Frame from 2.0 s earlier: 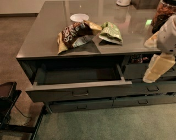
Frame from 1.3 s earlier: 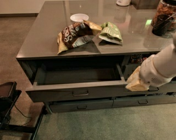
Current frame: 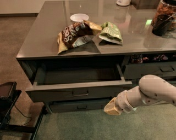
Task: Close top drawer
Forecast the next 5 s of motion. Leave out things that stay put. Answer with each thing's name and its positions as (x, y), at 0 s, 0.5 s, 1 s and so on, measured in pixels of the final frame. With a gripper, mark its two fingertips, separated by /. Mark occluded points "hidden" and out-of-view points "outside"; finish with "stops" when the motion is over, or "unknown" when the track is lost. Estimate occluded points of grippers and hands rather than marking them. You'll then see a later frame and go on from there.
dark gray drawer: (78, 83) (78, 83) (78, 83) (78, 83) (78, 83) (78, 83) (78, 82) (78, 80) (78, 78) (78, 77) (78, 75)
robot gripper: (105, 109)/(105, 110) (105, 108)/(105, 109) (104, 103)/(104, 105) (104, 97)/(104, 98) (104, 94)/(104, 96) (105, 94)/(104, 95) (105, 91)/(104, 93) (103, 88)/(102, 90) (101, 84)/(100, 86) (98, 81)/(98, 83) (97, 78)/(97, 80)

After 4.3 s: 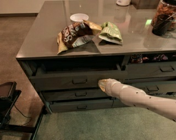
robot gripper: (99, 82)/(99, 84) (97, 79)/(97, 81) (96, 76)/(96, 78) (96, 77)/(96, 79) (97, 79)/(97, 81) (100, 78)/(100, 80) (100, 81)/(99, 83) (100, 77)/(100, 87) (102, 65)/(102, 99) (104, 65)/(104, 99) (119, 57)/(119, 94)

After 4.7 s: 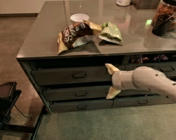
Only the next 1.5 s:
robot gripper: (106, 64)/(107, 98) (126, 54)/(126, 91) (135, 51)/(134, 90) (139, 51)/(137, 90)

